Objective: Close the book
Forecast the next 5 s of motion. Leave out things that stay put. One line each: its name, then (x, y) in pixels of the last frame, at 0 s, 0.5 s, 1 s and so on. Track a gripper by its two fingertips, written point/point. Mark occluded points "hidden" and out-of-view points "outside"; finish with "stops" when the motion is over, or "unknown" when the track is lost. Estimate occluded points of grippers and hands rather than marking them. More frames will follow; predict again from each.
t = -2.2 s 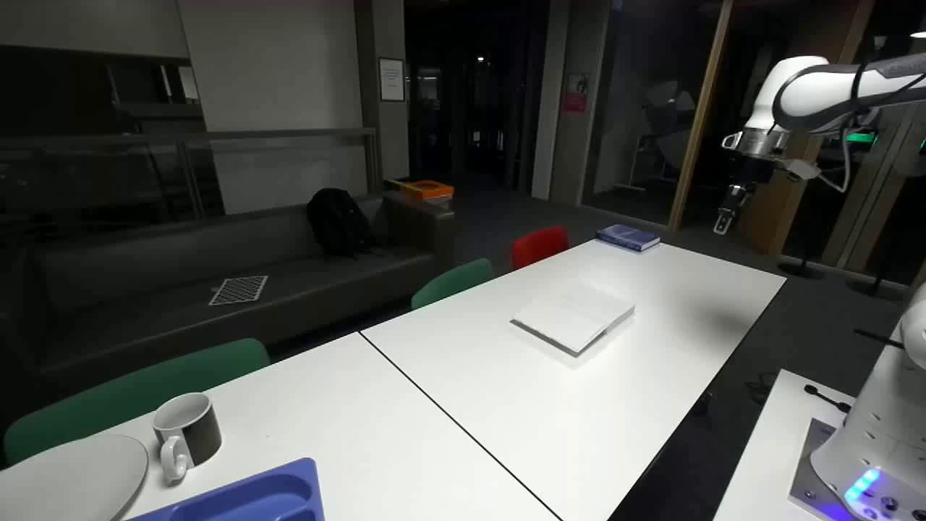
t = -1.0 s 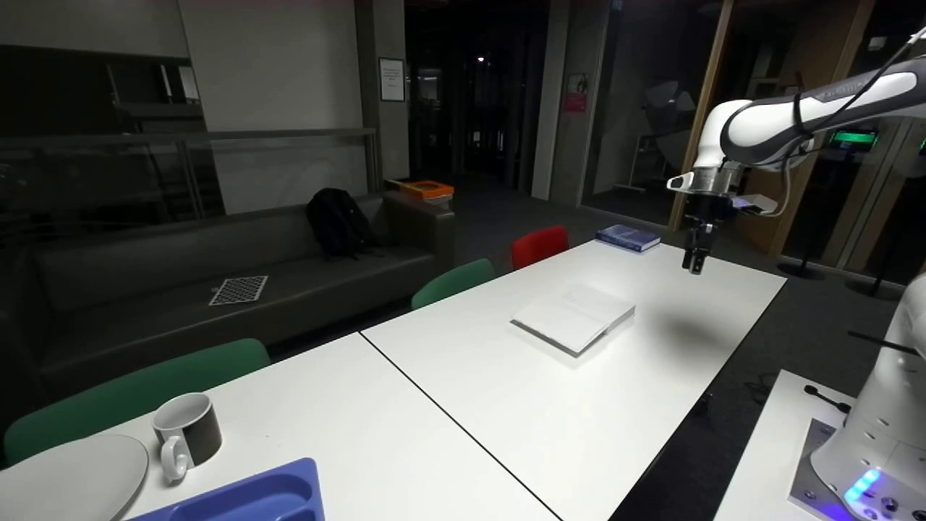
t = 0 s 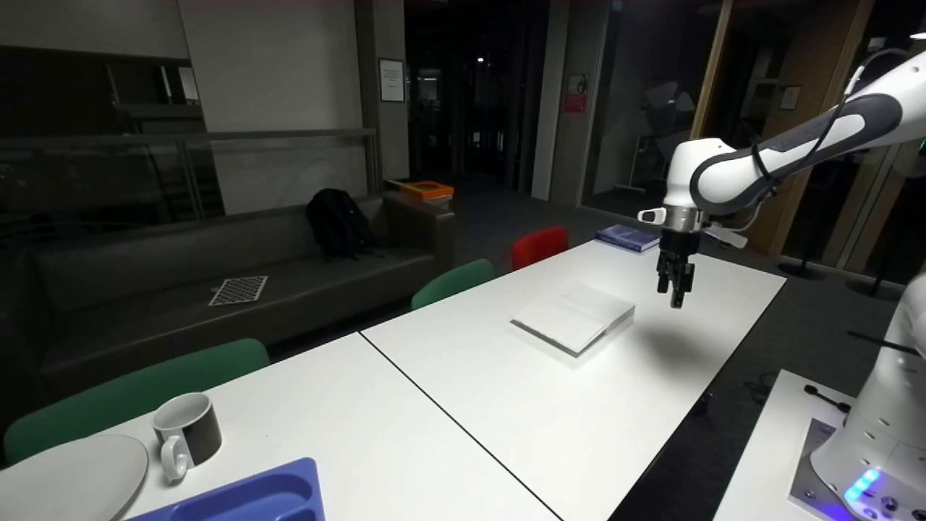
gripper: (662, 292)/(674, 306) (639, 306)/(663, 321) (632, 303)/(655, 320) (610, 302)/(635, 323) (602, 310)/(627, 331) (589, 309)/(613, 329) (586, 309)/(609, 330) (581, 316)/(605, 337) (573, 316)/(595, 337) (571, 323)/(594, 343) (566, 313)/(587, 336)

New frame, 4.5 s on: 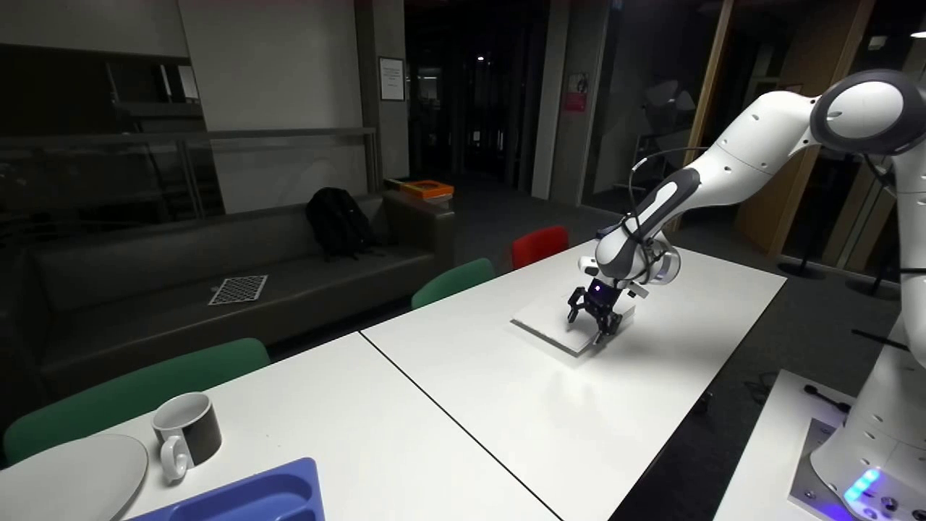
gripper: (571, 323)/(594, 343) (566, 313)/(586, 336) (566, 314)/(586, 336) (563, 311)/(583, 334) (564, 316)/(583, 339) (566, 321)/(584, 343) (568, 324)/(586, 346) (570, 331)/(589, 353) (564, 319)/(582, 344) (560, 308)/(577, 334) (557, 279)/(571, 306)

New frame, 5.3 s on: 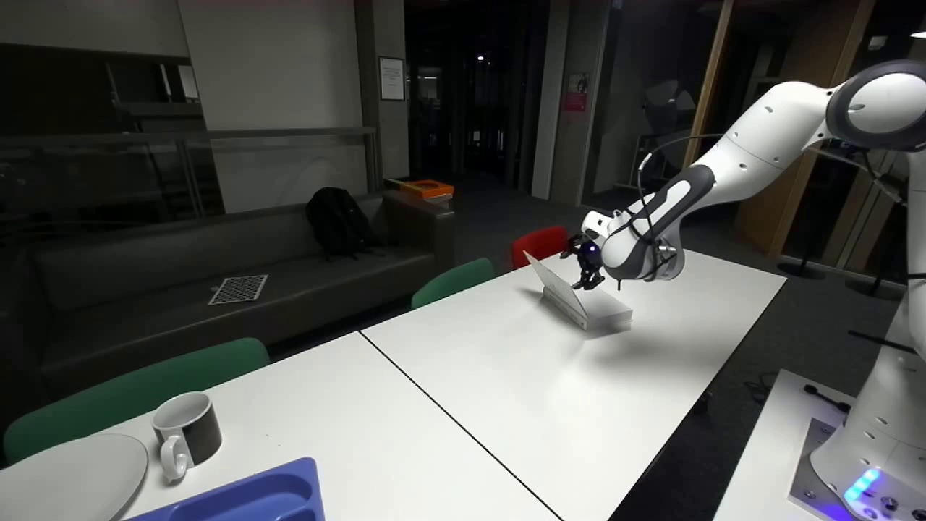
gripper: (562, 259)/(572, 287) (580, 233)/(584, 261) (569, 247)/(574, 276) (562, 268)/(569, 297) (554, 274)/(561, 302) (551, 290)/(557, 317) (553, 299)/(560, 325) (555, 297)/(562, 323) (554, 301)/(561, 327) stops

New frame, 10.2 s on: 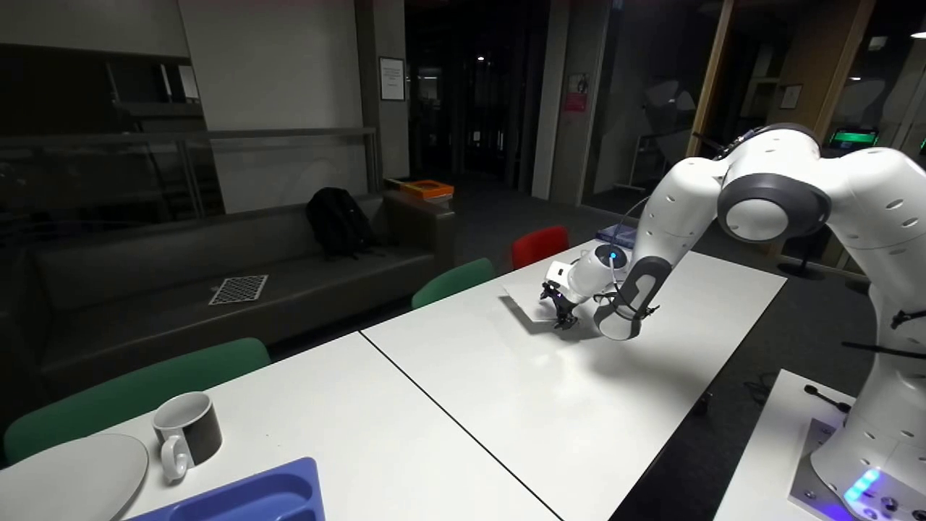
white book: (566, 305) (570, 299) (573, 297) (576, 295) (578, 294) (581, 294) (582, 294) (586, 292) (588, 289) (591, 288) (592, 296)
gripper: (542, 299)/(553, 325) (540, 287)/(549, 313) (541, 265)/(543, 293) (549, 269)/(548, 298) (560, 265)/(556, 293) (565, 263)/(559, 291) (570, 263)/(563, 290) (586, 262)/(576, 288) (597, 260)/(586, 286) (608, 250)/(594, 274) (614, 240)/(599, 263)

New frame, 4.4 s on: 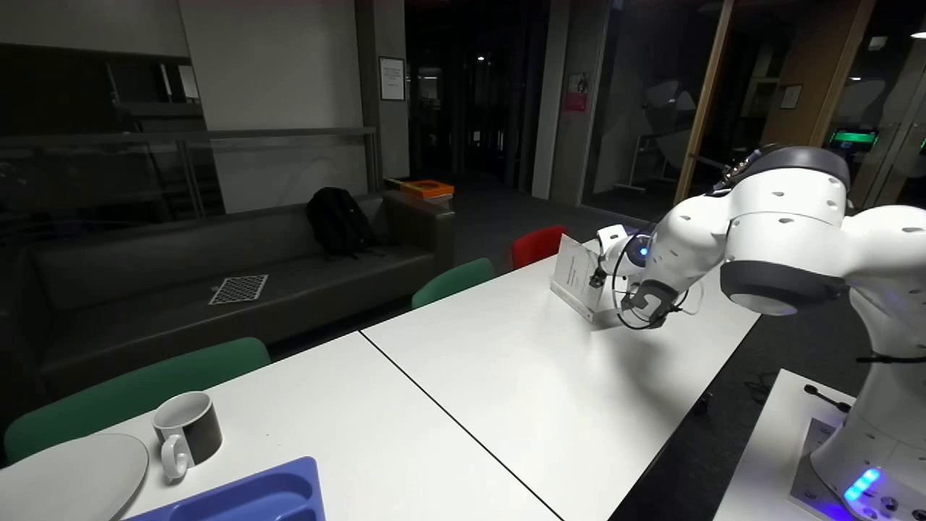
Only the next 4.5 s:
gripper: (605, 253)/(592, 278) (614, 241)/(598, 264) (612, 238)/(596, 260) (603, 232)/(585, 253) (597, 227)/(579, 247) (602, 237)/(587, 255) (617, 257)/(606, 274) (625, 259)/(614, 276) stops

